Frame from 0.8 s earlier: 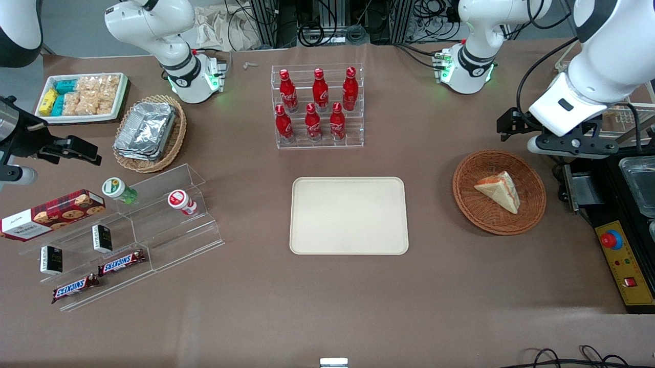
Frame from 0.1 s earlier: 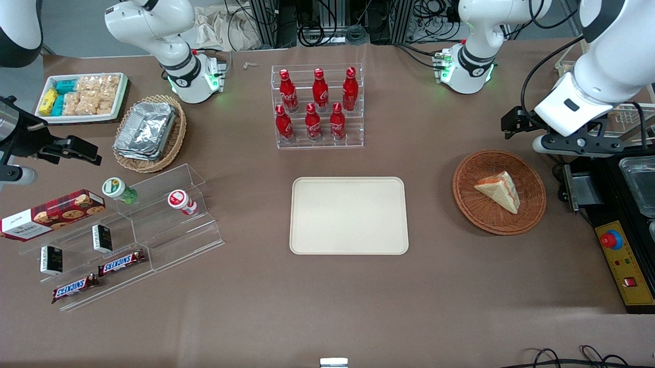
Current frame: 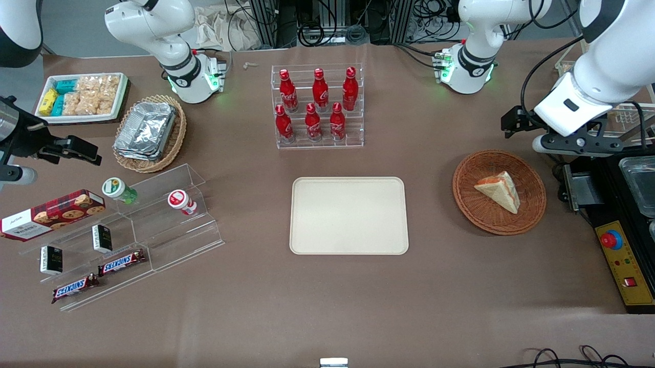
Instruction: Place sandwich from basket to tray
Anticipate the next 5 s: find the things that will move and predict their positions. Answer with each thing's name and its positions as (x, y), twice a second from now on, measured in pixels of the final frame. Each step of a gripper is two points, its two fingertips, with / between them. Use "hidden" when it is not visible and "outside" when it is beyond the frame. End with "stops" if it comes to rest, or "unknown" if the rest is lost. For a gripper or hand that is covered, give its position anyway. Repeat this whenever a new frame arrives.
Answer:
triangular sandwich: (499, 191) (499, 191) (499, 191) (499, 191) (499, 191) (499, 191) (499, 191) (499, 191) (500, 191) (508, 189) (518, 182)
gripper: (507, 135)/(549, 137) (525, 137)/(565, 131) (538, 142)/(571, 129) (521, 159)/(546, 141) (510, 174)/(532, 155) (503, 181)/(523, 161) (501, 187)/(519, 167) (495, 190)/(513, 171) (494, 190)/(506, 176) (501, 189)/(507, 181) (519, 172)/(525, 168)

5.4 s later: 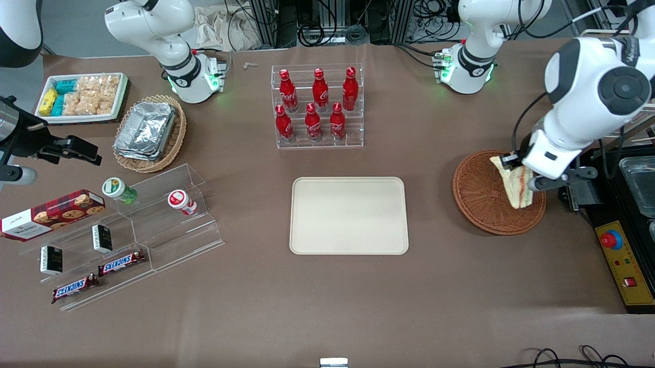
triangular sandwich: (515, 181) (460, 173) (416, 185) (398, 209) (395, 217) (391, 216) stops
gripper: (509, 168)/(516, 167) (456, 158)/(463, 158) (411, 166)/(418, 166) (395, 194)/(402, 194) (393, 206)/(399, 206) (390, 205)/(397, 205) (381, 206)/(406, 206) (380, 208)/(408, 207) (390, 199)/(423, 197) (452, 171)/(490, 173) (514, 154)/(554, 155)

